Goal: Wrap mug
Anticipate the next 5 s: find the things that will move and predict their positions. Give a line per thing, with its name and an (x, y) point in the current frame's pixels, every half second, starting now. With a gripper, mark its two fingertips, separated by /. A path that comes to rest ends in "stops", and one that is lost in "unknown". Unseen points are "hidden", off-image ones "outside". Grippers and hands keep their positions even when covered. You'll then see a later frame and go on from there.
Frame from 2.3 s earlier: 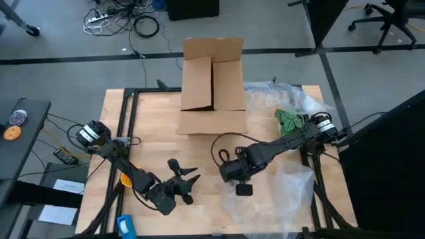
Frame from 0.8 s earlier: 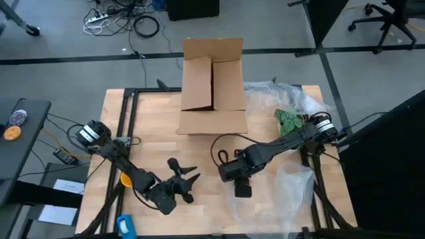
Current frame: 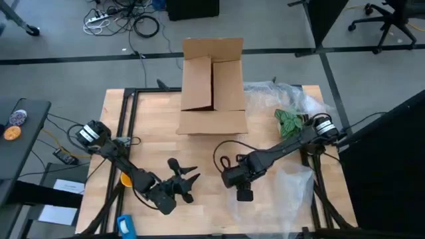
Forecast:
left gripper: (198, 167)/(201, 173) (198, 167)/(201, 173) (198, 167)/(201, 173) (206, 168)/(209, 175) (214, 170)/(216, 178) (222, 173)/(224, 180) (230, 176)/(231, 183) (234, 177)/(234, 184) (234, 177)/(234, 184) (231, 171)/(232, 179) (228, 171)/(230, 178)
right gripper: (242, 172)/(243, 180) (242, 169)/(242, 177) (244, 171)/(244, 179) (243, 171)/(243, 179) (246, 170)/(246, 178) (251, 168)/(250, 176) (256, 166)/(254, 173) (269, 156)/(266, 164) (250, 169)/(249, 177) (247, 171)/(247, 179) (247, 170)/(247, 178)

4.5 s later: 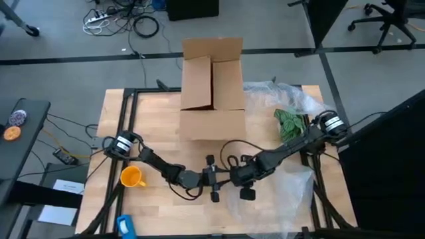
left gripper: (231, 171)/(232, 179) (228, 171)/(230, 178) (229, 171)/(230, 178) (236, 172)/(237, 179) (241, 173)/(242, 180) (240, 173)/(241, 181) (240, 173)/(241, 181) (240, 173)/(241, 181) (240, 173)/(241, 181) (239, 174)/(240, 182) (233, 172)/(234, 179)
right gripper: (247, 171)/(247, 179) (247, 170)/(247, 178) (248, 170)/(248, 178) (250, 171)/(250, 179) (251, 171)/(252, 179) (253, 170)/(254, 178) (254, 174)/(255, 182) (254, 172)/(255, 180) stops

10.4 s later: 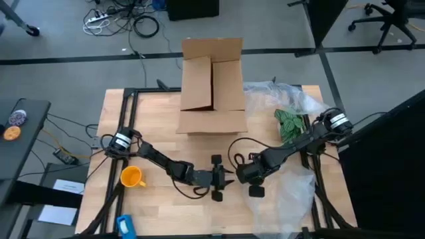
pink mug: hidden hidden (254, 177) (254, 177) (254, 177) (254, 177) hidden (221, 182) (206, 197) (204, 214) (203, 217)
bubble wrap sheet: (278, 198) (278, 198) (278, 198) (278, 198) (278, 198) (277, 198) (276, 198) (260, 193) (246, 190) (241, 193) (240, 193)
left gripper: (234, 173)/(235, 181) (235, 173)/(236, 181) (235, 173)/(236, 180) (235, 173)/(236, 180) (235, 173)/(236, 180) (234, 172)/(235, 179) (231, 169)/(231, 176) (207, 168)/(208, 176) (189, 173)/(189, 182) (206, 172)/(206, 180) (215, 164)/(214, 172)
right gripper: (255, 171)/(256, 179) (256, 167)/(257, 175) (255, 165)/(255, 172) (253, 166)/(253, 174) (253, 167)/(252, 174) (254, 168)/(252, 174) (253, 172)/(252, 176) (232, 174)/(232, 178) (210, 191)/(212, 194) (211, 208)/(212, 212) (211, 212)/(212, 215)

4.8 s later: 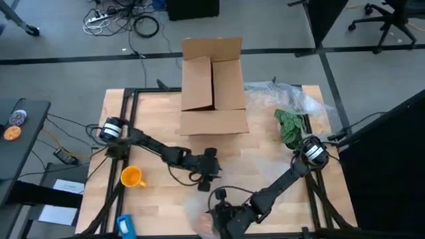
pink mug: (205, 224) (200, 207) (198, 211) (197, 211) (191, 206) (187, 202) (189, 201) (190, 200) stops
bubble wrap sheet: (239, 195) (240, 189) (239, 187) (238, 185) (228, 171) (221, 162) stops
cardboard box: (213, 87) (213, 87) (213, 86) (213, 87) (207, 81) (201, 80) (200, 84) stops
left gripper: (222, 169)/(221, 177) (205, 156)/(204, 164) (220, 153)/(219, 161) (225, 154)/(224, 161) (215, 148)/(214, 154) (203, 153)/(203, 159) (196, 169)/(196, 176) (193, 181)/(193, 189) stops
right gripper: (214, 218)/(215, 222) (207, 201)/(208, 205) (205, 205)/(206, 209) (205, 206)/(205, 209) (199, 201)/(199, 204) (196, 198)/(196, 201) (198, 198)/(197, 201) (199, 197)/(198, 200) (203, 196)/(203, 199) (203, 197)/(203, 200) (209, 190)/(209, 199)

